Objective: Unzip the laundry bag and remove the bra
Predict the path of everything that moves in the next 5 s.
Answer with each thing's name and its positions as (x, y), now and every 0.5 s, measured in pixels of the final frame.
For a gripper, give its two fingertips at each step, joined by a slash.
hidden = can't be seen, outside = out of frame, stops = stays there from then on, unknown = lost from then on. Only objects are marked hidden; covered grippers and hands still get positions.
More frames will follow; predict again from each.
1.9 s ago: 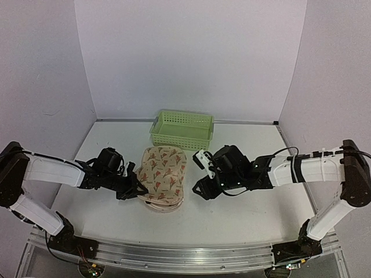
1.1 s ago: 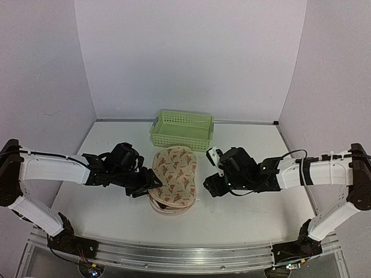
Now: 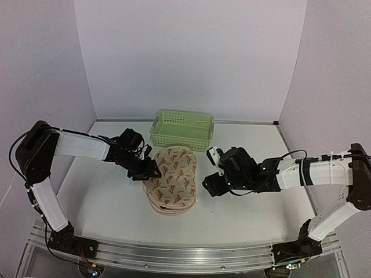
patterned mesh laundry bag: (171, 180) (171, 180) (172, 180) (174, 180) (178, 180) (185, 182) (193, 184) stops
robot's left gripper: (150, 178)/(161, 176) (154, 175)/(159, 174) (157, 168)/(158, 168) (178, 154)/(178, 154) (203, 159)/(204, 159) (214, 165)/(224, 162) (207, 136)/(222, 133) (152, 125)/(172, 122) (108, 125)/(132, 123) (94, 127)/(118, 125) (95, 133)/(119, 132)
robot's right gripper: (204, 184)/(218, 177) (204, 184)/(217, 178) (204, 186)/(216, 180) (211, 183)/(224, 177) (234, 170)/(248, 167) (245, 170)/(259, 168) (236, 171)/(253, 167) (198, 166)/(220, 161) (165, 168)/(183, 168) (159, 171)/(174, 173) (158, 171)/(172, 175)

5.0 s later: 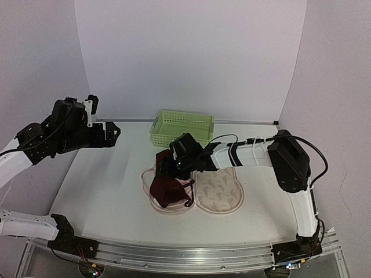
green plastic basket: (183, 130) (183, 130) (183, 130) (183, 130) (183, 130) (183, 130) (183, 130) (183, 130) (179, 128) (160, 131) (138, 138)
robot's left gripper: (95, 133)/(119, 132) (95, 133)/(119, 132) (97, 135)/(121, 134) (116, 128)/(141, 128) (139, 111)/(160, 110) (143, 122)/(157, 120) (151, 128)/(160, 125) (154, 128)/(156, 127) (150, 129)/(152, 128) (127, 132)/(130, 131) (103, 147)/(106, 145)
robot's right gripper: (158, 172)/(172, 175) (156, 174)/(168, 177) (160, 177)/(166, 178) (172, 167)/(179, 168) (197, 155)/(205, 155) (211, 157)/(221, 157) (209, 161)/(219, 160) (209, 162)/(219, 161) (209, 162)/(219, 161) (207, 165)/(216, 164) (205, 162)/(214, 161)

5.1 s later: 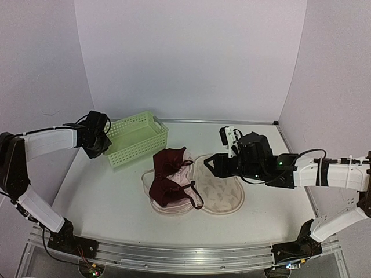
green plastic basket: (135, 139) (118, 148) (118, 154) (120, 153) (118, 154) (118, 154) (118, 155) (118, 156) (117, 159) (115, 165) (115, 166)
robot's left gripper: (101, 149)/(103, 147) (88, 166)/(89, 164) (92, 173)/(93, 171) (96, 173)/(99, 169) (93, 164)/(101, 154) (109, 144)/(125, 138) (125, 158)/(140, 160) (127, 162)/(136, 163) (133, 168)/(138, 168) (136, 170)/(137, 170) (136, 170)/(138, 169)
robot's right gripper: (205, 162)/(214, 161) (207, 163)/(215, 163) (209, 163)/(218, 163) (210, 163)/(219, 163) (213, 162)/(222, 161) (212, 163)/(222, 162) (212, 163)/(222, 163) (211, 164)/(221, 164) (210, 166)/(219, 166) (208, 167)/(217, 166) (186, 169)/(196, 168)

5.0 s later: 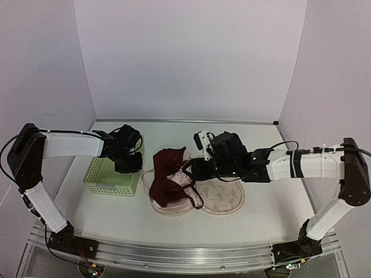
dark red bra: (169, 178) (169, 178) (169, 178) (169, 177) (169, 177) (168, 177) (167, 180) (168, 184) (169, 185) (170, 188) (172, 191)
light pink bra: (174, 181) (174, 181) (174, 181) (174, 181) (174, 181) (174, 181) (172, 184) (172, 185) (172, 185) (172, 186) (173, 188)
robot's left gripper: (136, 170)/(139, 169) (135, 170)/(142, 169) (131, 156)/(141, 155) (126, 147)/(136, 146) (124, 147)/(135, 146) (124, 147)/(135, 146) (124, 147)/(135, 146) (124, 147)/(134, 146) (121, 144)/(132, 143) stops
robot's right gripper: (183, 169)/(194, 168) (159, 170)/(172, 170) (156, 178)/(169, 179) (155, 178)/(167, 178) (158, 176)/(170, 177) (158, 181)/(168, 182) (165, 186)/(165, 186) (165, 178)/(165, 178) (166, 168)/(166, 168) (170, 174)/(171, 174) (176, 173)/(184, 174)

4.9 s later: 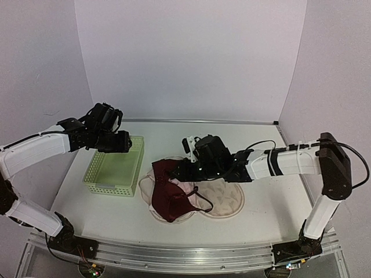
robot's right gripper: (172, 173)/(180, 173) (191, 195)/(201, 195) (185, 205)/(194, 205) (182, 207)/(188, 207) (181, 201)/(189, 201) (171, 213)/(182, 211) (155, 203)/(167, 201) (152, 175)/(164, 175) (152, 176)/(164, 178) (153, 177)/(165, 178) (148, 180)/(159, 182)

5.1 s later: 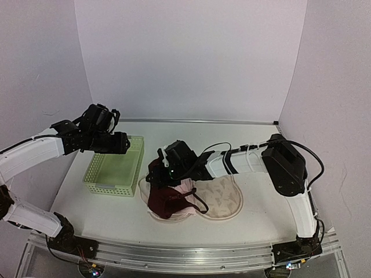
dark red bra: (168, 189) (165, 189) (165, 183) (166, 174) (159, 158) (143, 130) (129, 128) (124, 132) (115, 138) (121, 149) (117, 152)
robot's left gripper: (116, 145)/(129, 145) (116, 147)/(129, 147) (115, 147)/(129, 147) (112, 143)/(126, 142) (92, 140)/(107, 139) (82, 137)/(98, 136) (69, 135)/(93, 132) (56, 130)/(80, 124) stops
robot's right gripper: (147, 180)/(158, 182) (149, 185)/(154, 185) (152, 178)/(152, 178) (151, 143)/(151, 143) (149, 127)/(150, 127) (138, 89)/(139, 89) (120, 87)/(120, 87) (111, 89)/(111, 89) (110, 93)/(111, 93) (114, 121)/(114, 121) (110, 128)/(111, 128)

